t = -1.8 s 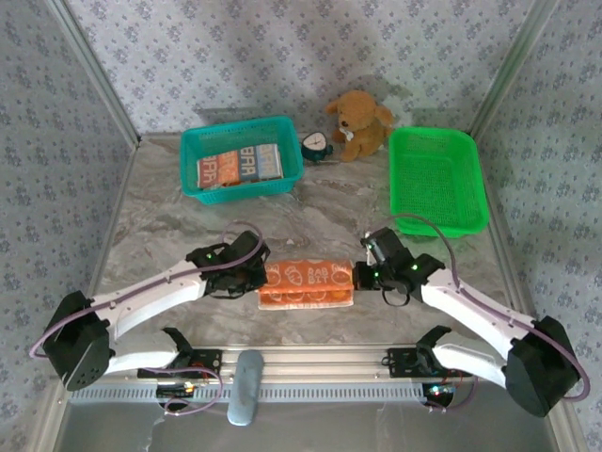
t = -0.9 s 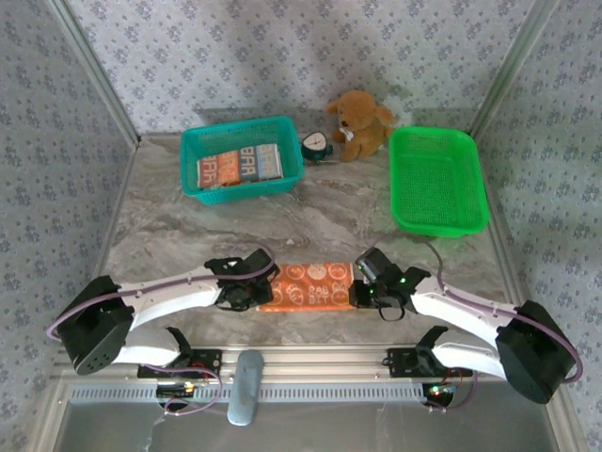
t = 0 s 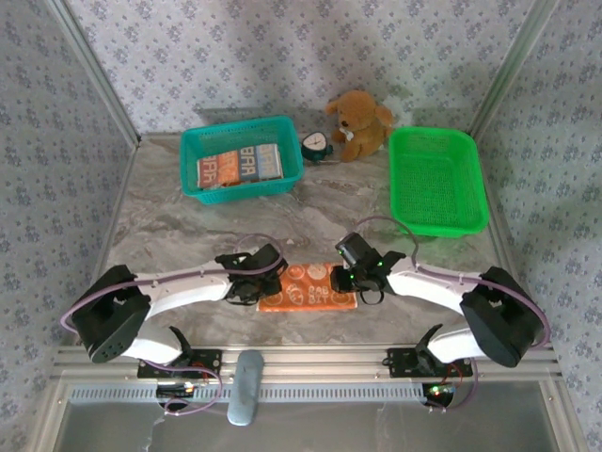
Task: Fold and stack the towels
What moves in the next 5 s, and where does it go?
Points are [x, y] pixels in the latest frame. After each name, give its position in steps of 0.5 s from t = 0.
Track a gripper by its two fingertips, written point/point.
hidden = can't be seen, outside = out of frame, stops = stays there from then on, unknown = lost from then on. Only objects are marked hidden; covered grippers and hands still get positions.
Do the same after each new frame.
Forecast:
orange patterned towel: [307, 287] [305, 287] [304, 285] [296, 280] [283, 233] [268, 176] [268, 153] [282, 145] [278, 146] [269, 149] [260, 153]
robot's left gripper: [256, 290]/[273, 285] [255, 293]/[269, 289] [263, 288]/[264, 288] [257, 276]/[257, 276] [255, 208]/[255, 208] [250, 142]/[250, 142] [256, 116]/[256, 116] [275, 113]/[275, 112] [273, 118]/[274, 118] [245, 125]/[245, 125] [222, 146]/[222, 146]
robot's right gripper: [334, 282]/[341, 282] [333, 282]/[339, 282] [332, 281]/[338, 281] [321, 263]/[348, 262] [326, 243]/[357, 244] [330, 238]/[361, 240] [337, 238]/[368, 241] [341, 238]/[372, 244] stops

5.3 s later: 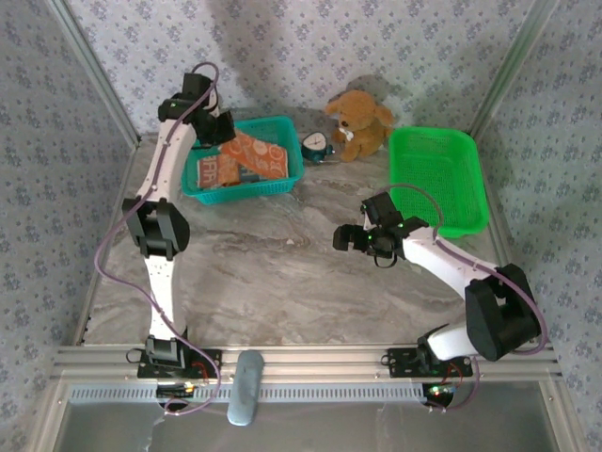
orange patterned towel: [255, 154] [262, 149] [269, 143] [276, 137] [273, 137] [271, 136] [265, 142] [254, 153] [248, 157] [242, 163] [241, 165]
robot's left gripper: [231, 137]/[231, 137] [248, 106]/[249, 106] [258, 110]/[259, 110] [271, 112]/[271, 112] [283, 110]/[284, 110] [268, 110]/[268, 110] [252, 120]/[253, 120] [230, 136]/[230, 136] [220, 147]/[220, 146] [201, 163]/[217, 154] [192, 167]/[220, 154]

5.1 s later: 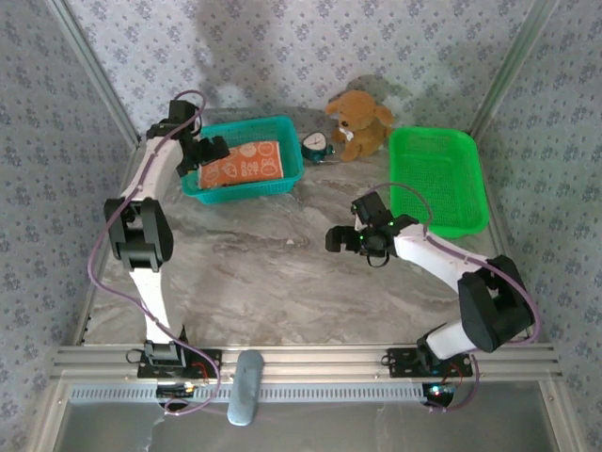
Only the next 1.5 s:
robot's left gripper: [194, 168]/[222, 155] [183, 219]/[215, 205] [149, 248]/[183, 234] [165, 224]/[198, 218]
robot's right gripper: [332, 244]/[362, 248] [368, 220]/[402, 223] [394, 230]/[429, 230] [403, 217]/[436, 218]

